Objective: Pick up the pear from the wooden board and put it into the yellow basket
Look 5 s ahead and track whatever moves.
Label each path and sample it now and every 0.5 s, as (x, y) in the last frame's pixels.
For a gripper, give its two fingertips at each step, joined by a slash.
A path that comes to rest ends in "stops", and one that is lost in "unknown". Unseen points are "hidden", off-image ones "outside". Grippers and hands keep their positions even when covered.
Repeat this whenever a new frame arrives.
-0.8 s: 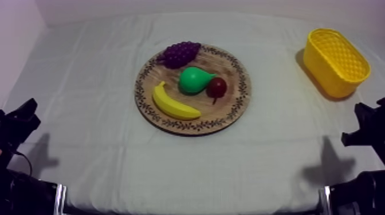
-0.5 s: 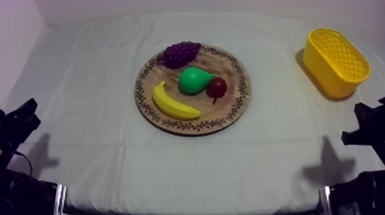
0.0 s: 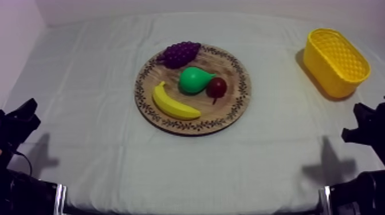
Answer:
green pear: (195, 80) (195, 80) (195, 80) (195, 80) (195, 80) (195, 80) (195, 80) (195, 80) (196, 81) (221, 41) (262, 0)
robot's right gripper: (352, 105)/(353, 105) (366, 81)/(366, 81) (363, 16)/(363, 16) outside (243, 18)/(255, 6) (206, 55)/(224, 29) (191, 77)/(207, 54) (186, 92)/(201, 70) (184, 96)/(195, 79) (189, 84)/(200, 69) outside

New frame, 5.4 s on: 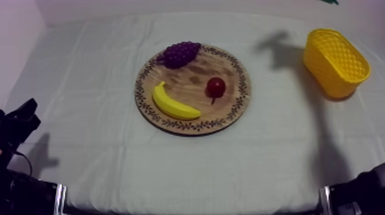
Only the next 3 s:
green pear: (326, 0) (329, 24) (333, 47) (334, 61) hidden hidden hidden
robot's right gripper: outside (335, 30)/(351, 34) (328, 40)/(348, 44) (331, 33)/(356, 39) (354, 10)/(369, 16) (380, 42)/(382, 43) (353, 99)/(353, 99)

